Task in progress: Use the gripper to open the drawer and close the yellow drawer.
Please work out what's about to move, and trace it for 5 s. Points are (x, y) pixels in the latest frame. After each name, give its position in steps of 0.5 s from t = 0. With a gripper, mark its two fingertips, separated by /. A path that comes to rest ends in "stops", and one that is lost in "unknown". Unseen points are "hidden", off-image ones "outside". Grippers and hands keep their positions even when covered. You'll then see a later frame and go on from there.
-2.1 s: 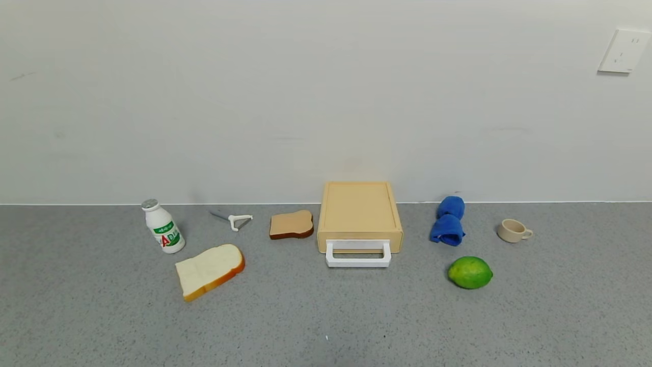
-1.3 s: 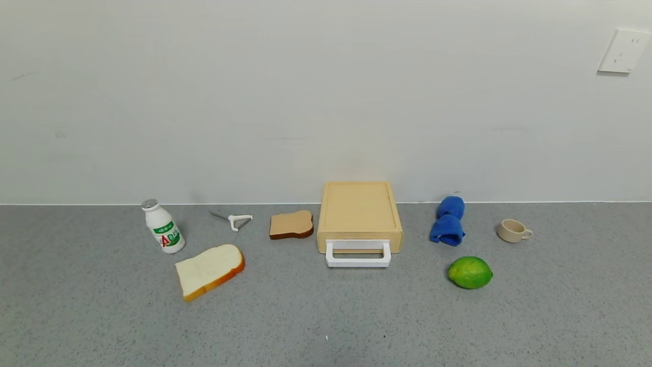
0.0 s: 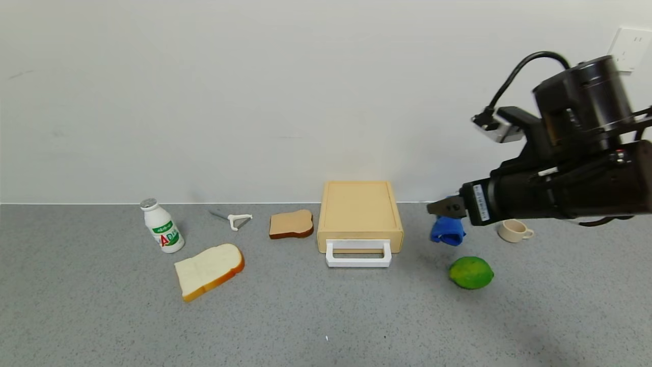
robot's right gripper: (427, 211)/(476, 199) (385, 242)/(409, 232) (386, 244)/(389, 243) (369, 239)/(371, 238) (365, 250)/(368, 249) (368, 247)/(371, 247) (373, 248)/(375, 248) (375, 250)/(377, 250) (375, 254)/(378, 254) (379, 262)/(381, 262) (381, 271)/(383, 271)

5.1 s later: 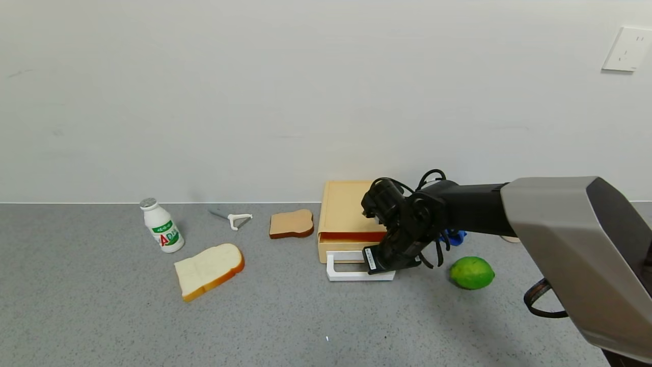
yellow drawer with white handle: (362, 234) (362, 242) (363, 250) (364, 263) (365, 272) (366, 278) (367, 283) stops
robot's right gripper: (382, 272)/(384, 272) (383, 283)/(385, 283) (383, 293)/(385, 292) (387, 309)/(390, 308) (392, 322)/(395, 322) (394, 328)/(397, 328) (398, 335)/(401, 335) (405, 318)/(408, 318) (460, 282)/(463, 282) (500, 269)/(501, 268) (501, 264)/(503, 263)

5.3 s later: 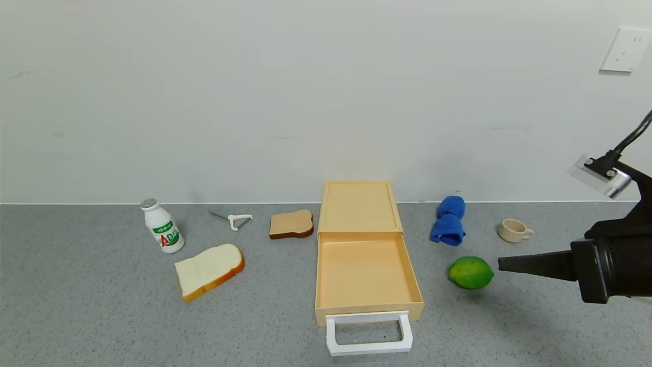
robot's right gripper: (502, 266)/(503, 266) (500, 268)/(501, 267) (482, 273)/(484, 272) (424, 299)/(426, 298) (371, 333)/(374, 331) (352, 336)/(355, 334) (350, 334)/(353, 332) (348, 330)/(351, 328) (348, 322)/(351, 321) (345, 314)/(347, 313) (347, 304)/(350, 303)

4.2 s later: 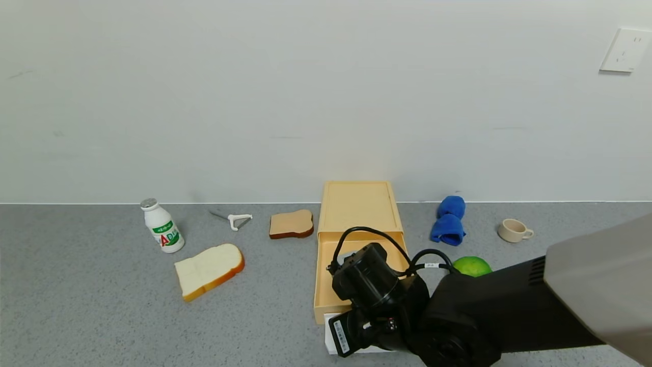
yellow drawer with white handle: (367, 284) (363, 280) (362, 278) (360, 276) (360, 274) (360, 273) (362, 267) (361, 258) (362, 246) (360, 232) (360, 226)
robot's right gripper: (346, 320)/(349, 319) (345, 310)/(348, 309) (350, 306)/(353, 305) (354, 312)/(357, 311) (363, 312)/(366, 311) (368, 305)/(371, 304) (368, 296)/(370, 295) (363, 283)/(366, 283) (364, 268)/(366, 268) (360, 252)/(363, 252) (360, 247)/(362, 246)

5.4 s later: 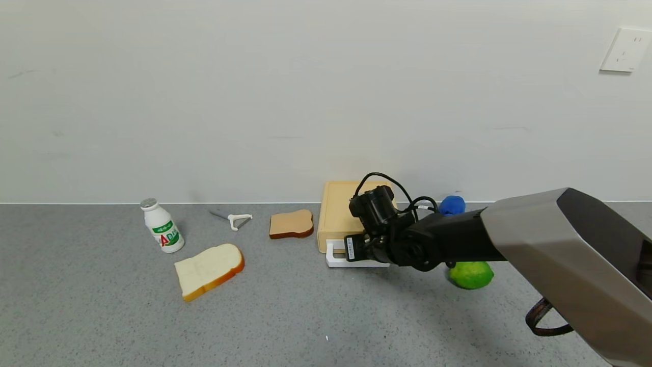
robot's right gripper: (360, 244)/(362, 244) (362, 245)/(364, 245) (371, 247)/(374, 247) (395, 236)/(401, 234) (392, 230)/(420, 224) (408, 238)/(446, 230) (475, 241)/(522, 231) (601, 246)/outside outside outside outside

